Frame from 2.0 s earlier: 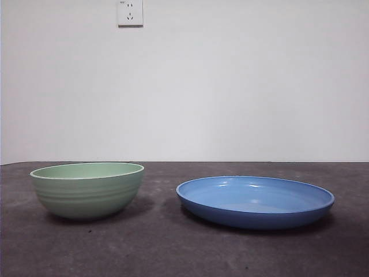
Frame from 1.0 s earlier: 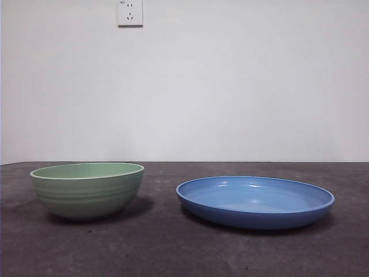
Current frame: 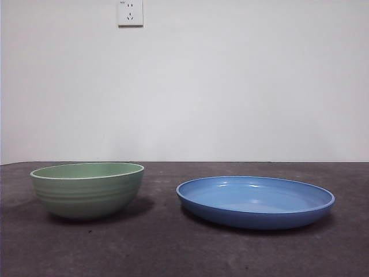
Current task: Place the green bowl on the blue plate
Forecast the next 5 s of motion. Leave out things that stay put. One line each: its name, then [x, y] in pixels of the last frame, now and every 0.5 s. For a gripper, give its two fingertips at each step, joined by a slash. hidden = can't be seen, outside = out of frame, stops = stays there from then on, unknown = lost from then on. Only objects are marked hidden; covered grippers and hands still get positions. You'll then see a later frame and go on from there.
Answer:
green bowl: [87, 190] [87, 190] [87, 190] [87, 190] [86, 189] [110, 156] [190, 140] [252, 178] [249, 184] stops
left gripper: outside outside [17, 101]/[74, 66] [14, 180]/[75, 157] [28, 190]/[60, 179] [64, 153]/[74, 151] [145, 134]/[153, 132] [204, 166]/[212, 164] [189, 156]/[214, 150] [136, 103]/[192, 96] [14, 0]/[70, 15]

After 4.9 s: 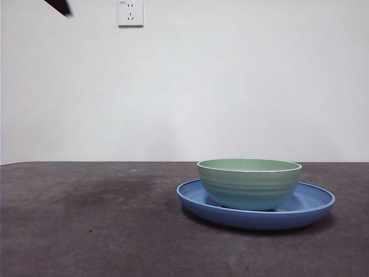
green bowl: [249, 184] [249, 184] [249, 184] [249, 184] [249, 184] [249, 184] [253, 186] [215, 165] [175, 178] [154, 188] [154, 189]
blue plate: [255, 203] [255, 203] [255, 203] [255, 203] [255, 203] [255, 203] [260, 205] [222, 183] [178, 198] [156, 208] [156, 208]
right gripper: outside outside [326, 143]/[368, 144] [317, 165]/[359, 170] [308, 189]/[339, 195] [307, 199]/[324, 203] [314, 201]/[322, 203] [278, 174]/[284, 176] [241, 191]/[247, 193] [220, 196]/[234, 201] [236, 76]/[287, 103]

